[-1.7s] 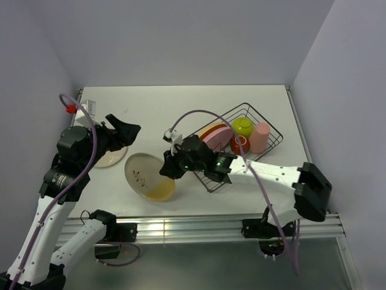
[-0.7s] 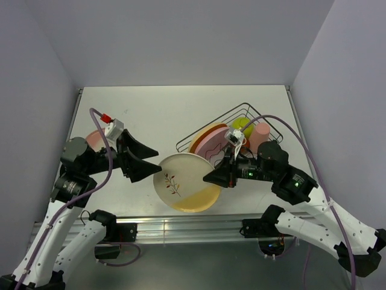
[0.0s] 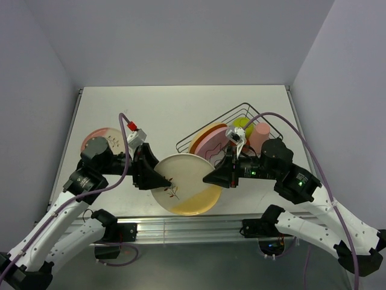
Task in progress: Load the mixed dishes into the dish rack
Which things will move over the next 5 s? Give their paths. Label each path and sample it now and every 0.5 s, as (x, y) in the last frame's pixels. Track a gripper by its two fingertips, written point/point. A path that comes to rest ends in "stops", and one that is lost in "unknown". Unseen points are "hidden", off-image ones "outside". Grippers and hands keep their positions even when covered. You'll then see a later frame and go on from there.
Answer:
cream and yellow plate: (186, 184) (186, 171) (190, 159) (204, 153) (217, 159) (218, 158) (222, 158) (223, 158) stops
robot's left gripper: (171, 174)/(170, 182) (174, 169)/(174, 170) (171, 149)/(172, 149) (195, 143)/(197, 145) (213, 150)/(216, 152) (216, 146)/(219, 148) (220, 149)/(222, 152) (223, 153)/(225, 155) (221, 151)/(223, 153) (221, 146)/(229, 152) (217, 139)/(229, 148)
robot's right gripper: (203, 177)/(203, 175) (204, 175)/(209, 165) (226, 154)/(243, 147) (243, 145)/(265, 147) (255, 146)/(275, 148) (261, 148)/(281, 150) (264, 149)/(284, 152) stops

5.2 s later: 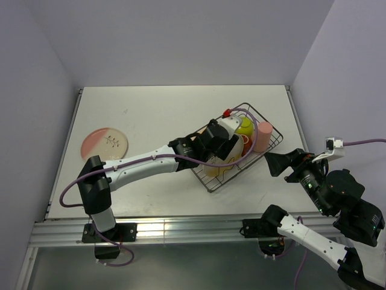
cream and pink plate: (104, 147) (104, 147) (104, 147) (104, 147) (103, 148) (103, 154) (107, 158) (117, 154) (121, 158) (121, 160) (125, 162)
robot's left gripper: (216, 137)/(228, 146) (191, 118)/(206, 124) (106, 116)/(120, 105) (111, 136)/(120, 127) (115, 142)/(122, 134) (116, 140)/(116, 140) (121, 140)/(121, 140) (128, 134)/(128, 134) (128, 138)/(128, 138) (128, 141)/(128, 141) (129, 141)/(129, 141)
robot's right gripper: (265, 150)/(284, 153) (263, 151)/(282, 153) (255, 152)/(275, 153) (237, 153)/(257, 153) (238, 153)/(257, 153) (236, 154)/(256, 153) (216, 150)/(236, 147) (168, 150)/(188, 142) (143, 154)/(160, 144) (129, 159)/(141, 150) (132, 158)/(134, 156)

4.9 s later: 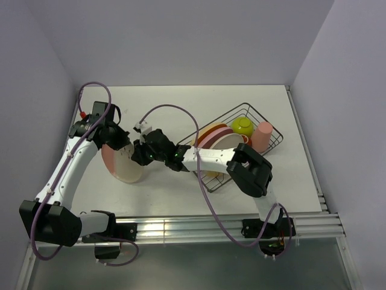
cream and pink plate: (122, 161) (135, 164) (160, 179) (168, 187) (174, 195) (178, 193) (183, 191) (196, 198) (202, 201) (199, 197) (196, 195)
robot's left gripper: (128, 141)/(128, 141) (124, 135)/(134, 126) (134, 129)/(145, 125) (153, 143)/(158, 148) (164, 158)/(163, 169) (175, 175)/(173, 185) (181, 175)/(182, 183) (180, 162)/(184, 173) (181, 167)/(182, 181) (183, 175)/(183, 186) (183, 179)/(183, 182)
robot's right gripper: (132, 158)/(134, 157) (140, 160)/(143, 158) (170, 176)/(172, 174) (182, 180)/(183, 177) (188, 189)/(189, 186) (190, 184)/(191, 181) (196, 185)/(197, 182) (200, 183)/(201, 180) (204, 185)/(204, 182) (199, 181)/(200, 178) (198, 179)/(199, 176)

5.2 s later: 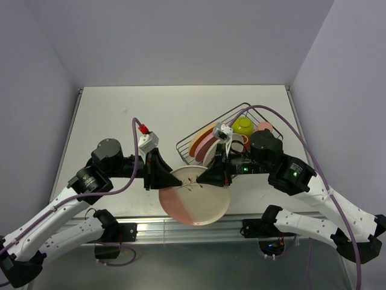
cream and pink plate: (194, 195) (195, 180) (213, 166) (221, 158) (223, 157) (226, 160) stops
robot's left gripper: (181, 178)/(181, 180) (181, 166)/(182, 168) (202, 150)/(205, 152) (219, 148)/(222, 150) (221, 148)/(224, 150) (227, 155)/(229, 157) (226, 153)/(231, 159) (221, 143)/(233, 153) (198, 126)/(220, 136) (166, 143)/(188, 147) (154, 162)/(172, 162)
robot's right gripper: (196, 178)/(197, 175) (207, 161)/(222, 149) (245, 146)/(265, 143) (260, 148)/(279, 147) (260, 149)/(279, 148) (260, 151)/(279, 149) (259, 152)/(277, 151) (257, 154)/(275, 152) (246, 153)/(267, 153) (230, 163)/(249, 165) (226, 169)/(243, 173)

